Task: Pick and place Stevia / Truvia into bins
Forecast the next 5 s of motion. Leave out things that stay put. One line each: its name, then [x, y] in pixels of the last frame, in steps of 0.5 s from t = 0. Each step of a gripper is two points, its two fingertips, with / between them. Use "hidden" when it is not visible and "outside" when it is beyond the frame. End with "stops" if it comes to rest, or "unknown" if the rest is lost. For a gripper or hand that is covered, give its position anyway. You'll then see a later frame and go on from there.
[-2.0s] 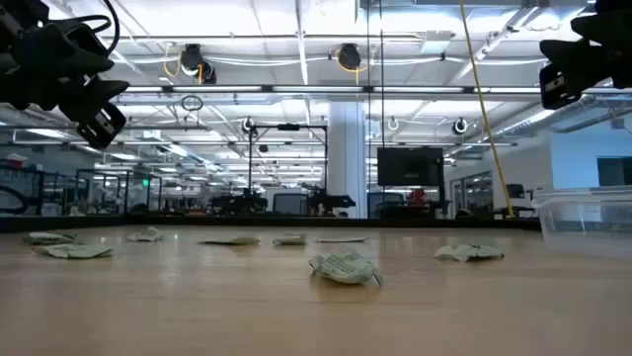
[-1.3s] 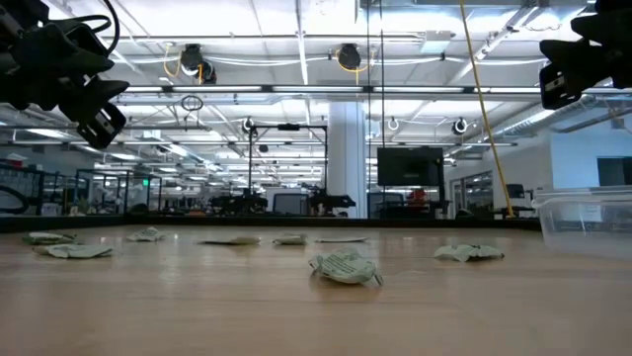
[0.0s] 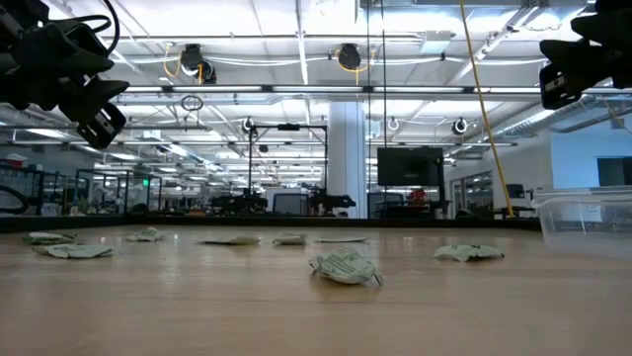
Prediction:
green sweetener packet: [145, 234] [145, 234] [145, 234] [145, 234] [144, 232] [141, 227] stops
robot's left gripper: [124, 86]/[109, 67] [133, 90]/[119, 73] [164, 71]/[160, 56] [169, 123]/[168, 113] [158, 149]/[158, 141] [151, 211]/[153, 209] [143, 242]/[143, 242] [159, 208]/[159, 203] [151, 209]/[149, 208] [131, 219]/[127, 219] [120, 236]/[119, 237]
robot's right gripper: [570, 44]/[544, 61] [570, 44]/[544, 61] [570, 44]/[544, 61] [570, 44]/[544, 60] [569, 46]/[544, 65] [581, 73]/[555, 94] [549, 82]/[530, 100] [528, 80]/[513, 98] stops

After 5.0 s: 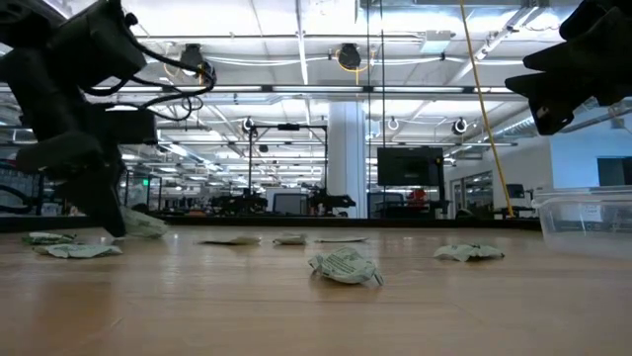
green sweetener packet: [139, 222] [240, 120] [345, 113] [372, 90] [370, 95] [370, 95] [396, 132] [543, 160] [595, 196] [606, 226] [604, 235]
robot's left gripper: [120, 236]/[119, 237] [236, 131]/[236, 131] [331, 133]/[331, 133] [359, 110]/[359, 110] [358, 114]/[358, 114] [361, 110]/[362, 108] [359, 113]/[361, 108] [355, 119]/[356, 116] [354, 122]/[354, 122] [350, 131]/[350, 132] [332, 153]/[332, 153]
robot's right gripper: [527, 80]/[512, 97] [490, 85]/[480, 97] [414, 96]/[405, 101] [385, 100]/[380, 105] [378, 95]/[376, 98] [377, 100]/[377, 100] [402, 143]/[402, 143] [566, 131]/[565, 132] [614, 209]/[613, 210] [591, 160]/[583, 166] [464, 92]/[457, 98]

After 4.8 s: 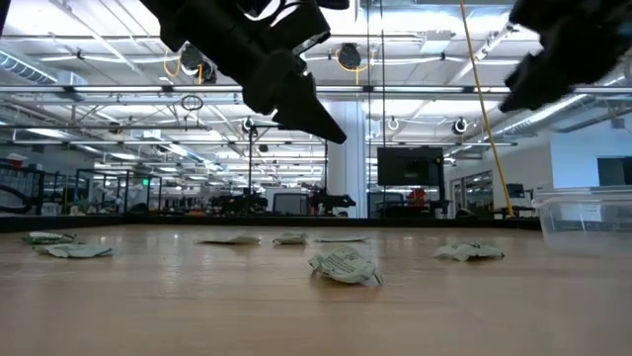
green sweetener packet: [289, 239] [289, 239] [289, 239] [290, 239] [296, 238] [329, 201] [362, 163] [372, 152] [377, 154] [446, 160] [531, 166]
clear plastic bin: [606, 222] [606, 222] [606, 222] [606, 222] [606, 222] [606, 222] [606, 222] [606, 222] [606, 222] [614, 221] [623, 221]
robot's left gripper: [343, 140]/[343, 141] [294, 189]/[292, 191] [285, 214]/[284, 216] [284, 227]/[284, 227] [295, 236]/[296, 237] [309, 222]/[309, 222] [362, 160]/[363, 160] [372, 143]/[372, 143] [374, 138]/[375, 138] [371, 138]/[377, 138] [368, 140]/[376, 139]
robot's right gripper: [506, 95]/[499, 102] [424, 110]/[419, 113] [416, 119]/[412, 122] [413, 114]/[409, 118] [411, 110]/[408, 114] [410, 115]/[408, 122] [382, 147]/[391, 164] [377, 147]/[385, 164] [379, 152]/[380, 154] [380, 155]/[380, 155] [502, 151]/[502, 151]

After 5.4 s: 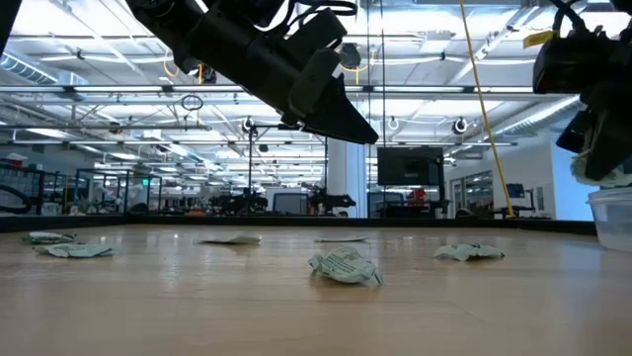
green sweetener packet: hidden hidden hidden [591, 235] [545, 236] stops
green sweetener packet: [599, 170] [630, 170] [600, 199] [563, 227] [517, 234] stops
green sweetener packet: [49, 238] [49, 238] [49, 238] [49, 238] [49, 238] [49, 238] [49, 238] [49, 238] [50, 238] [52, 236] [138, 173]
clear plastic bin: [630, 221] [630, 221] [619, 221] [591, 221] [550, 221] stops
robot's left gripper: [367, 140]/[376, 139] [367, 140]/[376, 139] [368, 140]/[376, 139] [367, 141]/[375, 141] [350, 167]/[355, 169] [226, 211]/[220, 217] [88, 172]/[73, 176] [24, 205]/[6, 217] [43, 230]/[23, 243] [39, 238]/[37, 239] [177, 153]/[176, 153]
robot's right gripper: [589, 166]/[589, 166] outside [627, 206]/[617, 210] [532, 201]/[525, 202] [453, 145]/[450, 148] [416, 100]/[411, 109] [394, 107]/[386, 118] [377, 77]/[372, 84] [361, 73]/[362, 80] [364, 90]/[364, 96] [343, 99]/[333, 104]

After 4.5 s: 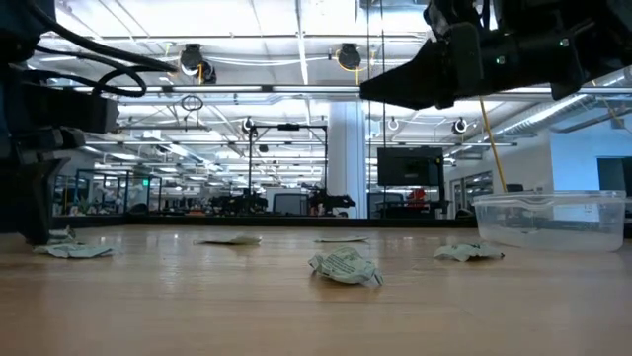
green sweetener packet: [52, 236] [138, 173] [223, 110] [262, 87] [270, 90] [334, 99] [436, 111] [536, 152] [540, 203] [528, 228] [528, 228]
robot's left gripper: [39, 238]/[37, 239] [177, 153]/[176, 153] [238, 96]/[237, 96] [261, 72]/[260, 71] [267, 73]/[265, 71] [277, 81]/[268, 74] [265, 95]/[256, 90] [263, 97]/[255, 92] [264, 95]/[256, 90] [246, 109]/[237, 104] [220, 136]/[209, 131]
robot's right gripper: [364, 90]/[364, 96] [343, 99]/[333, 104] [282, 111]/[279, 93] [271, 101]/[271, 89] [271, 96]/[271, 93] [291, 118]/[291, 117] [409, 47]/[409, 47] [539, 156]/[539, 156] [530, 196]/[527, 194] [423, 83]/[420, 87] [452, 116]/[429, 133]

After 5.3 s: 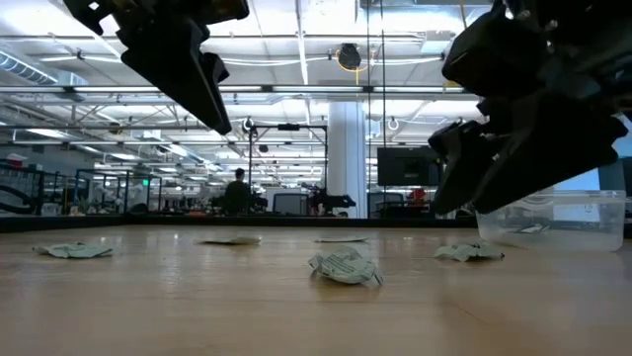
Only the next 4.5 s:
green sweetener packet: [469, 253] [457, 252] [465, 230] [485, 195] [506, 160] [545, 208] [543, 211] [538, 230] stops
robot's right gripper: [476, 201]/[441, 205] [492, 240]/[456, 233] [480, 262]/[444, 255] [448, 231]/[430, 228] [507, 164]/[500, 165] [542, 193]/[532, 196] [544, 192]/[529, 195] [462, 117]/[452, 120] [402, 90]/[387, 102] [346, 145]/[320, 160]

